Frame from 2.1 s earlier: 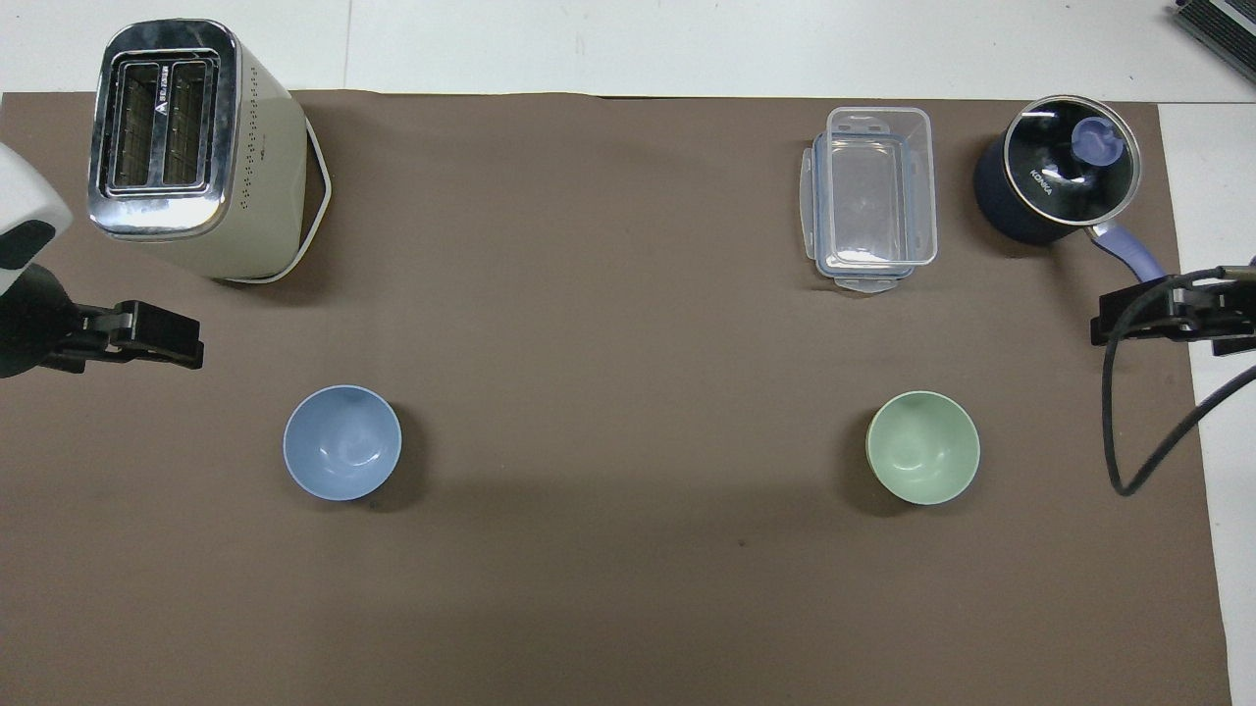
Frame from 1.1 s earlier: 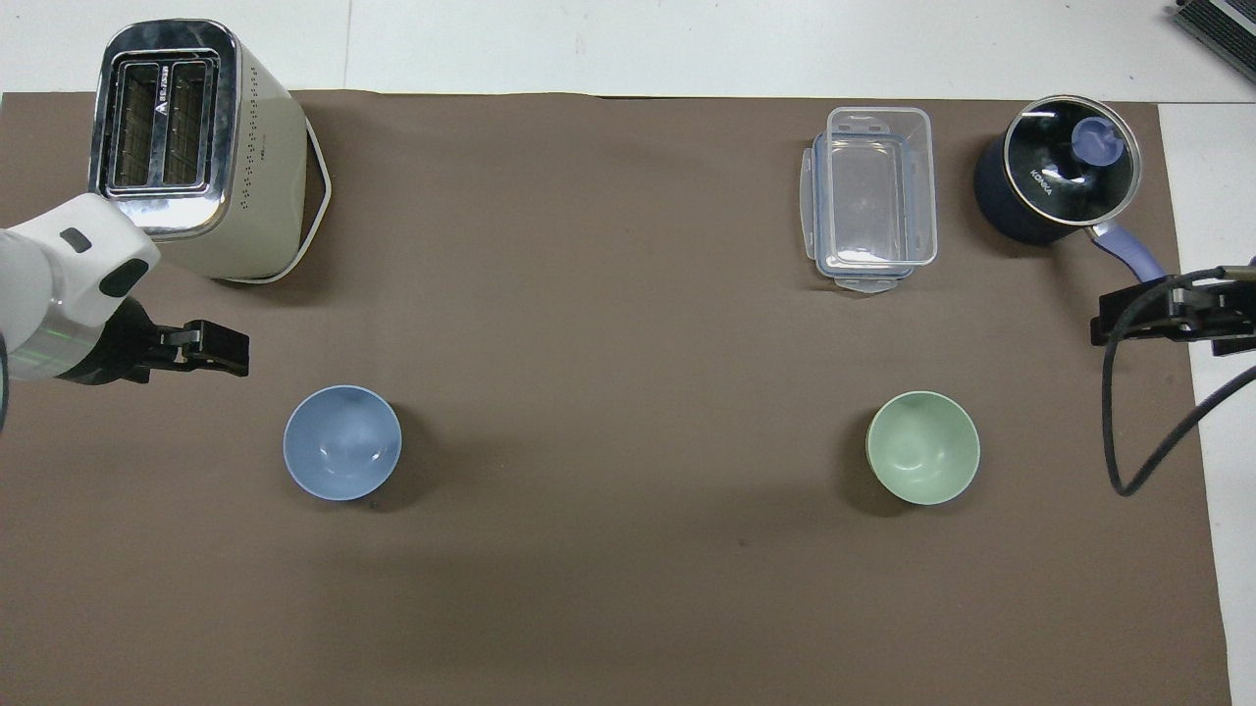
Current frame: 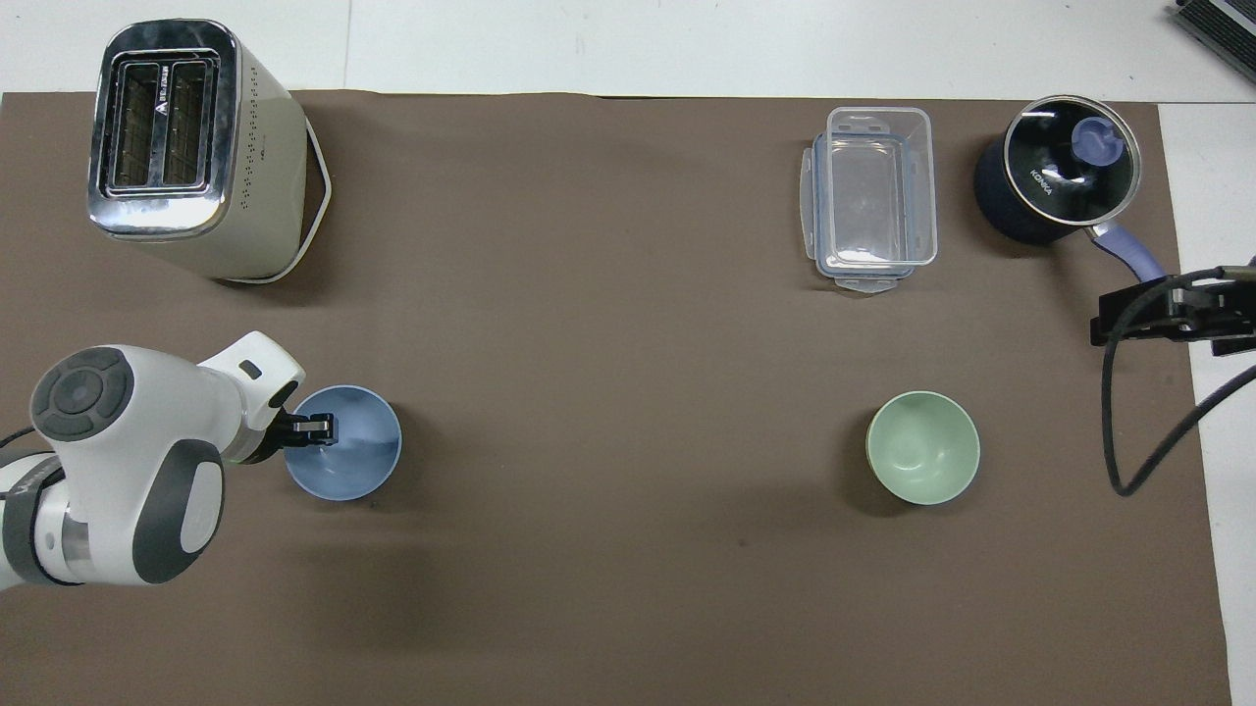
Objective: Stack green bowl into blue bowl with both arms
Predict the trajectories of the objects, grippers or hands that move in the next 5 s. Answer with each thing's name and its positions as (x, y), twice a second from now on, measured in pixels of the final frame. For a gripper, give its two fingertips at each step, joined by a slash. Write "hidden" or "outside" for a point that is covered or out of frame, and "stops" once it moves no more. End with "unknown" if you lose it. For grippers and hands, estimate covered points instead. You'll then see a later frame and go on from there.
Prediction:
blue bowl: (342, 443) (352, 428) (421, 429) (534, 453) (578, 465) stops
robot's left gripper: (326, 430)/(279, 435) (303, 425)/(300, 425) (362, 423)/(359, 423) (496, 454)/(492, 455) (540, 449)/(511, 453) (467, 385)/(390, 395) (292, 353)/(204, 353) (185, 353)/(80, 350) stops
robot's right gripper: (1220, 342)/(1104, 333) (1220, 342)/(1104, 333) (1220, 342)/(1104, 333) (1220, 341)/(1103, 332) (1218, 335)/(1102, 326) (1177, 335)/(1072, 325) (1092, 370)/(1003, 362) (1028, 406)/(949, 400) (1006, 407)/(933, 401) (1004, 430)/(934, 423) (974, 438)/(950, 436)

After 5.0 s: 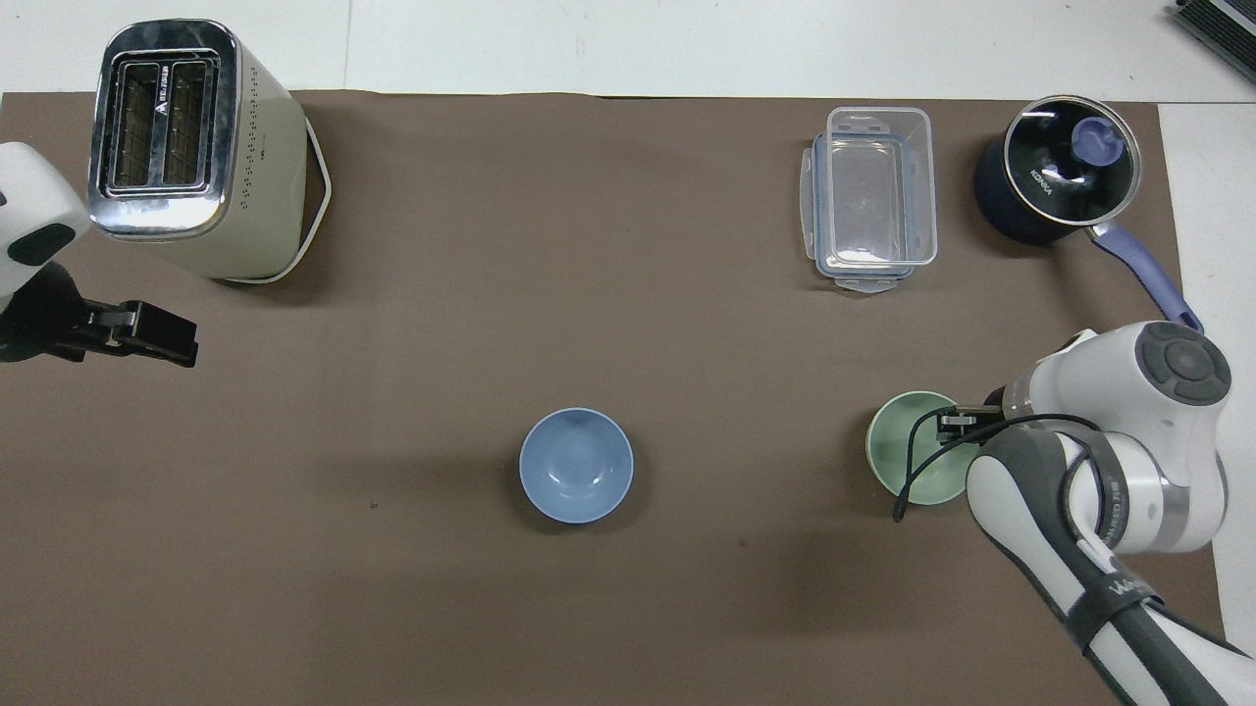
green bowl: (922, 447) (913, 422) (806, 410) (681, 429) (608, 456) (576, 465) stops
robot's right gripper: (978, 438)/(947, 435) (967, 422)/(963, 422) (866, 401)/(863, 401) (736, 416)/(732, 417) (664, 457)/(660, 457) (629, 467)/(625, 467) (626, 462)/(623, 462) (631, 457)/(625, 457) (666, 439)/(625, 439) (876, 364)/(795, 345) (1092, 285)/(993, 261)

